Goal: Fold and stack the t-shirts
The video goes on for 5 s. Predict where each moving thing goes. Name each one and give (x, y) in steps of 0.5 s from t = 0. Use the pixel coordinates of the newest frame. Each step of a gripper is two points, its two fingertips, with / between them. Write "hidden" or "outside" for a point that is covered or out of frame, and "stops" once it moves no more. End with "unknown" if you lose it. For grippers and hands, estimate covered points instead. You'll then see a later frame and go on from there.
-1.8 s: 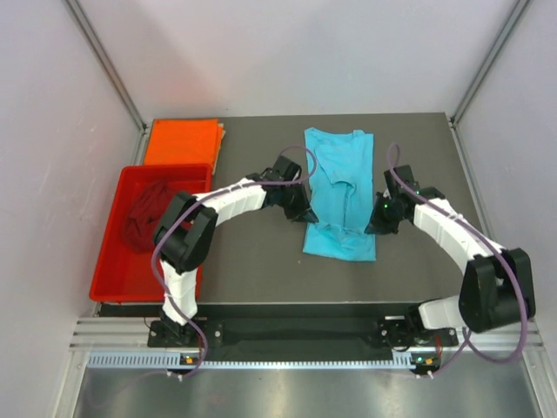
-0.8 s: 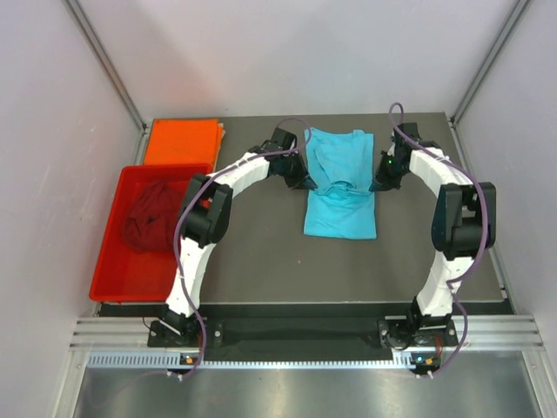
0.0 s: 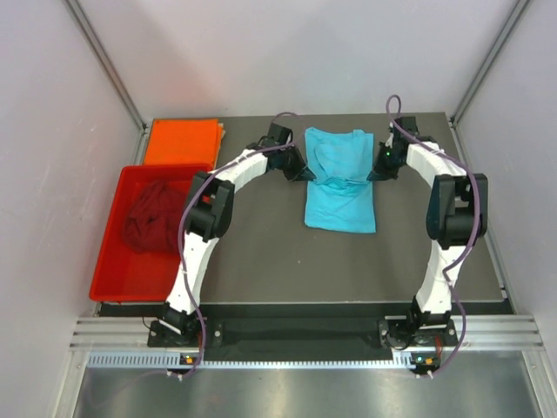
robot's left gripper: (314, 178)/(314, 178) (309, 175)/(318, 168) (316, 175)/(319, 173) (316, 179)/(320, 176) (306, 176)/(314, 171) (296, 217)/(304, 214) (304, 226)/(310, 225) (308, 225)/(308, 225) (304, 221)/(304, 221) (300, 230)/(308, 229) (306, 229)/(314, 226)
robot's right gripper: (369, 179)/(370, 179) (370, 165)/(376, 168) (365, 183)/(368, 184) (361, 181)/(365, 182) (367, 176)/(374, 178) (369, 217)/(377, 221) (373, 229)/(380, 233) (377, 229)/(377, 229) (380, 231)/(380, 231) (380, 235)/(381, 236) (374, 232)/(383, 237)

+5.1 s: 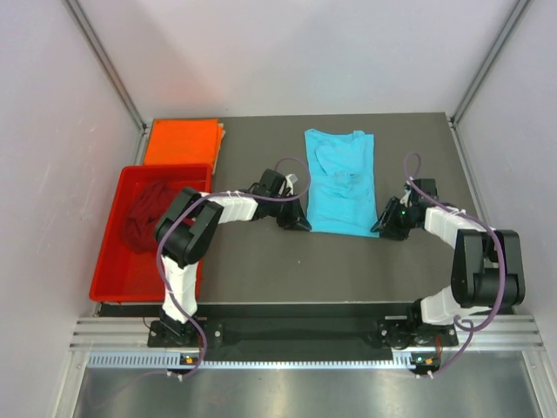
turquoise t-shirt: (342, 184) (344, 191) (345, 199) (346, 199) (346, 199) (346, 199) (346, 200) (346, 202) (346, 207) (348, 198) (349, 189)
robot's left gripper: (309, 229)/(310, 228) (310, 237)/(310, 237) (310, 248)/(310, 248) (299, 254)/(310, 248) (307, 259)/(319, 248) (309, 252)/(318, 242) (312, 247)/(317, 241) (313, 247)/(313, 247) (316, 251)/(316, 251) (323, 235)/(323, 235) (321, 183)/(321, 183)
robot's right gripper: (374, 230)/(381, 235) (381, 243)/(381, 243) (385, 252)/(385, 252) (381, 250)/(388, 258) (383, 253)/(387, 263) (382, 246)/(385, 256) (383, 246)/(386, 255) (389, 254)/(390, 254) (396, 254)/(397, 254) (401, 235)/(401, 235) (397, 181)/(397, 181)

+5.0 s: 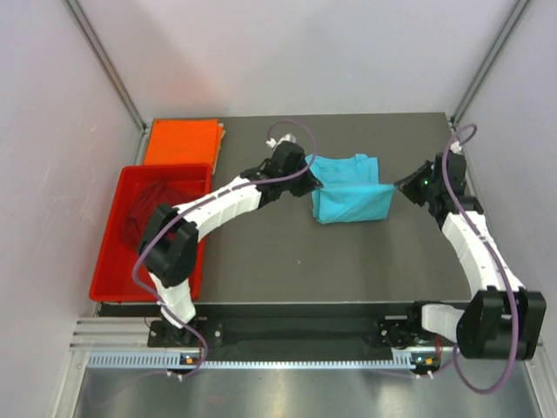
turquoise t-shirt: (349, 190) (346, 181) (343, 174) (343, 174) (343, 176) (344, 181) (344, 186) stops
robot's left gripper: (321, 186)/(321, 186) (314, 158)/(314, 158) (311, 148)/(311, 148) (301, 149)/(307, 145) (313, 195)/(320, 193) (312, 198)/(312, 198) (306, 203)/(312, 200) (309, 210)/(318, 208) (312, 216)/(312, 216) (314, 217)/(314, 217) (320, 226)/(325, 224)
robot's right gripper: (398, 184)/(398, 184) (383, 147)/(384, 147) (375, 140)/(375, 140) (371, 139)/(380, 146) (371, 180)/(382, 185) (380, 198)/(380, 198) (379, 210)/(380, 211) (378, 214)/(384, 218) (379, 178)/(388, 183) (376, 173)/(377, 173) (374, 162)/(383, 170)

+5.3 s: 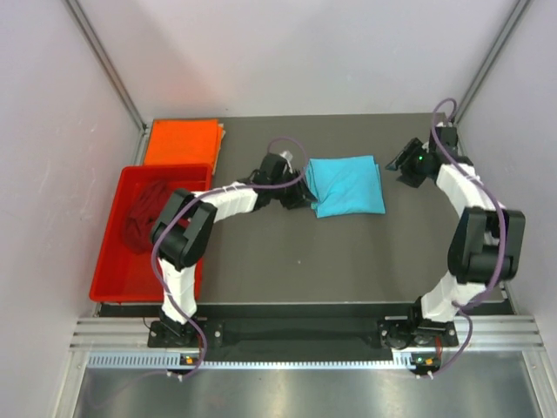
robot's left gripper: (309, 204)/(316, 201) (307, 171)/(313, 167) (311, 175)/(317, 172) (315, 176)/(315, 176) (308, 184)/(312, 180) (311, 195)/(316, 193) (315, 203)/(320, 200) (316, 204)/(323, 200) (324, 202)/(325, 202) (316, 196)/(316, 196) (312, 200)/(313, 199)
robot's right gripper: (386, 169)/(397, 178) (330, 214)/(342, 223) (318, 205)/(327, 214) (326, 216)/(327, 217) (324, 215)/(329, 220) (334, 201)/(343, 207) (352, 201)/(362, 207) (385, 207)/(396, 214) (382, 203)/(391, 210) (385, 211)/(385, 211) (383, 221)/(384, 222)

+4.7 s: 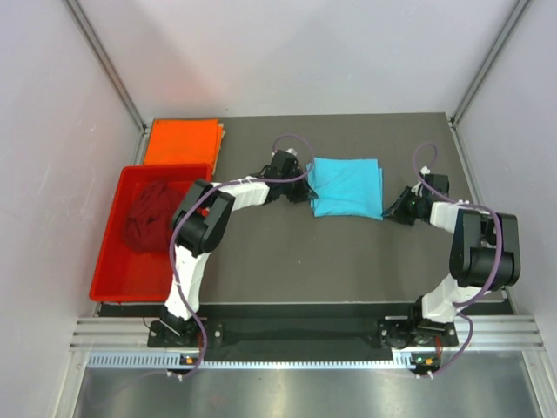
turquoise t-shirt: (346, 188) (346, 190) (346, 190) (346, 190) (347, 190) (343, 191) (336, 191) (331, 189) stops
robot's left gripper: (315, 196)/(315, 196) (306, 199)/(313, 196) (302, 177)/(317, 171) (310, 173)/(324, 168) (320, 170)/(320, 170) (314, 168)/(314, 168) (302, 175)/(302, 175) (298, 173)/(298, 173) stops
robot's right gripper: (384, 215)/(385, 215) (382, 221)/(386, 224) (377, 218)/(388, 226) (377, 217)/(392, 227) (378, 211)/(397, 222) (379, 207)/(398, 219) (367, 208)/(380, 218) (370, 217)/(370, 217) (367, 209)/(377, 217) (354, 204)/(367, 213) (364, 214)/(364, 214)

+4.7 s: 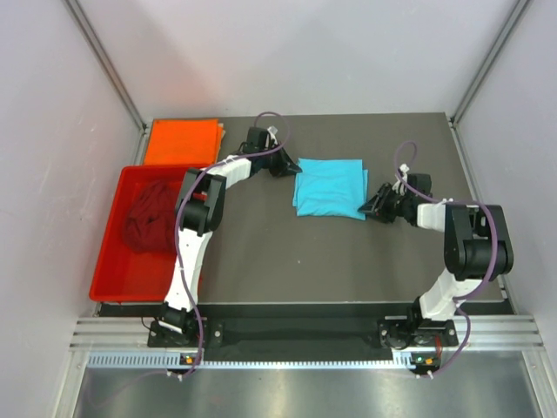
robot's right gripper: (359, 210)/(363, 213) (365, 215)/(365, 215) (359, 204)/(362, 204) (311, 206)/(312, 206) (308, 221)/(308, 221) (314, 195)/(314, 195) (319, 213)/(319, 213) (314, 201)/(314, 201) (303, 214)/(303, 214) (333, 201)/(333, 201) (355, 201)/(359, 206)

